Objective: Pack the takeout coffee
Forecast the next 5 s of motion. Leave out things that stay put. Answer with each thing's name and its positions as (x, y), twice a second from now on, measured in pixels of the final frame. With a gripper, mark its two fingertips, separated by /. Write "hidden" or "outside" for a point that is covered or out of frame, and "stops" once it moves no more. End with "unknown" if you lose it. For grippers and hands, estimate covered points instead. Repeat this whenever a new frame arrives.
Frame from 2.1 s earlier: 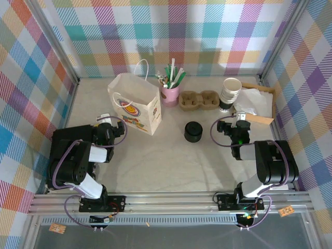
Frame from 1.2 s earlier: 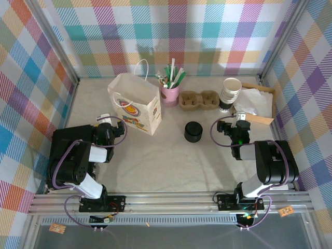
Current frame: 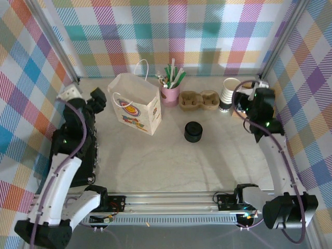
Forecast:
robot's left gripper: (81, 99)/(96, 90) (131, 76)/(149, 76) (169, 97)/(184, 102) (181, 93)/(196, 100) (186, 91)/(205, 99) (179, 100)/(198, 108) (171, 99)/(189, 107) (180, 94)/(198, 103) stops
robot's right gripper: (237, 95)/(249, 98) (237, 88)/(250, 92) (234, 84)/(245, 88) (236, 86)/(244, 90) (239, 85)/(247, 89) (240, 84)/(248, 88) (239, 84)/(246, 87) (239, 85)/(245, 88) (237, 87)/(243, 90) stops

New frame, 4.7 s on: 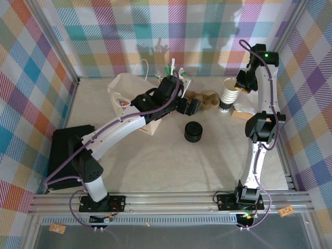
black paper coffee cup: (230, 89) (230, 89) (230, 90) (229, 90) (230, 92) (231, 91) (232, 86) (234, 81) (235, 77) (227, 78) (200, 111)
robot's left gripper: (178, 94)/(197, 103) (178, 95)/(197, 103) (178, 95)/(197, 103) (178, 95)/(197, 103) (178, 95)/(197, 104) (179, 95)/(197, 104) (179, 95)/(197, 104) (178, 95)/(197, 104) (177, 93)/(195, 101) (171, 96)/(189, 103) (152, 108)/(170, 113)
robot's right gripper: (238, 89)/(242, 91) (238, 90)/(241, 91) (239, 90)/(240, 91) (239, 91)/(239, 91) (241, 92)/(241, 92) (242, 91)/(242, 92) (243, 87)/(243, 87) (245, 82)/(245, 82) (247, 78)/(247, 78) (243, 78)/(244, 78) (210, 107)/(210, 107)

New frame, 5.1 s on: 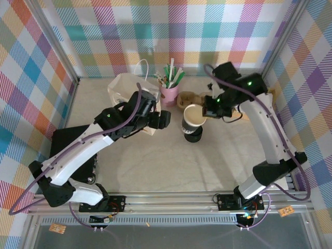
black paper coffee cup: (193, 119) (186, 136) (181, 145) (178, 148) stops
robot's left gripper: (149, 111)/(166, 115) (144, 123)/(161, 125) (145, 132)/(162, 133) (146, 136)/(162, 136) (146, 138)/(161, 137) (145, 139)/(161, 139) (145, 139)/(161, 139) (151, 125)/(168, 128) (154, 122)/(173, 125) (155, 124)/(173, 124) (155, 125)/(173, 125)
robot's right gripper: (205, 115)/(206, 115) (196, 141)/(196, 141) (188, 140)/(189, 140) (185, 144)/(185, 144) (185, 145)/(186, 144) (184, 146)/(188, 145) (182, 144)/(189, 141) (180, 125)/(198, 118) (187, 116)/(204, 111) (188, 125)/(203, 123) (186, 128)/(203, 126)

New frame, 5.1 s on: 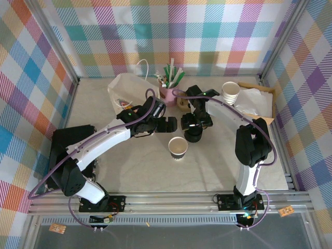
robot's left gripper: (155, 125)/(173, 125) (153, 125)/(171, 125) (153, 125)/(171, 125) (153, 125)/(171, 125) (153, 125)/(170, 124) (152, 125)/(170, 124) (153, 125)/(171, 124) (159, 127)/(174, 126) (167, 128)/(177, 127) (170, 127)/(179, 125) (172, 128)/(180, 126)

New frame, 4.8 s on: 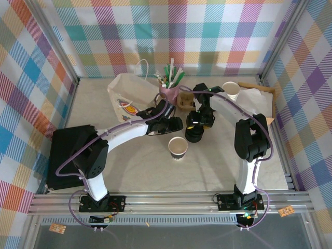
black plastic cup lid: (195, 129) (197, 127) (201, 125) (199, 128) (189, 137) (182, 142) (178, 142) (178, 144) stops
robot's left gripper: (171, 128)/(180, 126) (172, 129)/(181, 126) (173, 122)/(181, 120) (165, 116)/(174, 115) (148, 123)/(158, 123) (142, 132)/(152, 132) (137, 131)/(147, 130) stops
robot's right gripper: (191, 127)/(202, 128) (192, 126)/(204, 127) (196, 123)/(207, 123) (195, 127)/(207, 125) (185, 137)/(196, 132) (177, 144)/(187, 138) (174, 145)/(185, 138) (173, 146)/(183, 138) (174, 147)/(184, 139) (173, 149)/(183, 141) (172, 150)/(182, 142)

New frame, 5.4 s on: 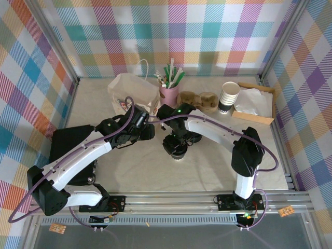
robot's left gripper: (140, 131)/(150, 130) (141, 130)/(151, 130) (143, 131)/(153, 130) (148, 149)/(157, 147) (146, 154)/(154, 151) (153, 156)/(159, 154) (159, 156)/(165, 154) (160, 155)/(165, 154) (160, 155)/(165, 154) (159, 154)/(165, 153) (162, 152)/(166, 151)
robot's right gripper: (172, 151)/(184, 142) (170, 150)/(186, 140) (174, 141)/(192, 132) (189, 140)/(202, 140) (184, 139)/(196, 140) (186, 144)/(190, 145) (184, 145)/(191, 146) (182, 141)/(192, 142) (181, 141)/(192, 142) (179, 137)/(191, 136) (179, 138)/(190, 138)

